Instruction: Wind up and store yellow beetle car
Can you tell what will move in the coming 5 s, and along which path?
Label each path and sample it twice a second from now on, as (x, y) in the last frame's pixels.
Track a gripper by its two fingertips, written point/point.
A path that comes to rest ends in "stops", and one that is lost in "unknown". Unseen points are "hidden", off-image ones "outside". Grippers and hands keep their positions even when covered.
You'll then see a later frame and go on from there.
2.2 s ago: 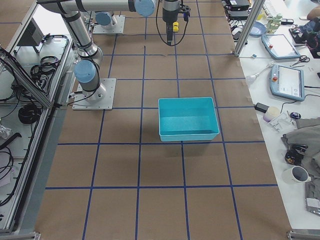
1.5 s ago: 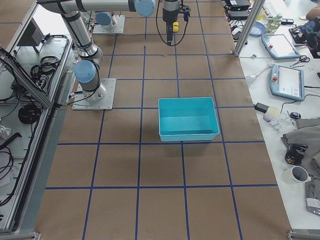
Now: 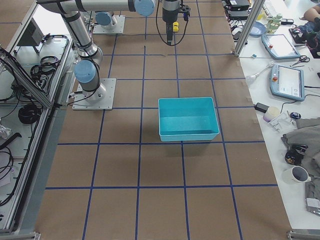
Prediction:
robot's left gripper: outside outside outside outside (180, 6)/(170, 7) (180, 17)/(170, 18) (182, 23)/(172, 23) (181, 25)/(171, 25) (180, 27)/(172, 27) (179, 27)/(174, 27) (179, 24)/(174, 24)

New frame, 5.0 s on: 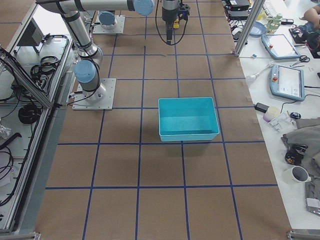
yellow beetle toy car: (176, 24) (176, 22) (176, 20) (175, 20) (175, 22) (175, 26) (176, 52) (177, 78) (178, 92) (178, 96) (178, 98)
robot's left gripper: (179, 25)/(174, 25) (178, 22)/(173, 22) (178, 20)/(173, 20) (177, 19)/(173, 19) (178, 18)/(173, 18) (180, 17)/(172, 17) (181, 17)/(174, 17) (187, 13)/(178, 15) (187, 4)/(180, 8) outside/(179, 1) outside
robot's right gripper: (168, 34)/(169, 44) (168, 34)/(169, 44) (168, 34)/(169, 44) (168, 34)/(169, 44) (168, 34)/(169, 44) (168, 34)/(169, 44) (168, 34)/(169, 44) (168, 34)/(169, 44) (168, 35)/(169, 45) (169, 36)/(169, 46) (172, 45)/(179, 54)

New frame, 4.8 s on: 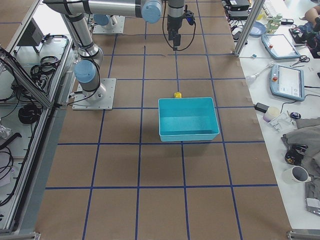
yellow beetle toy car: (178, 98) (178, 98) (178, 98) (178, 98) (179, 97) (180, 96) (180, 95) (185, 90) (190, 85) (188, 101) (185, 116)
robot's right gripper: (170, 41)/(174, 50) (174, 58)/(185, 66) (178, 81)/(191, 85) (175, 89)/(188, 93) (173, 94)/(185, 98) (173, 97)/(181, 100) (177, 94)/(183, 96) (185, 76)/(191, 78) (187, 82)/(194, 85) (184, 105)/(192, 107) (181, 114)/(188, 115)

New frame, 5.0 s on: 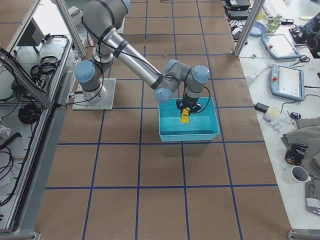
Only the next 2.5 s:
robot's right gripper: (181, 114)/(188, 115) (179, 112)/(193, 115) (178, 98)/(192, 105) (177, 76)/(184, 87) (179, 49)/(180, 60) (176, 35)/(176, 45)

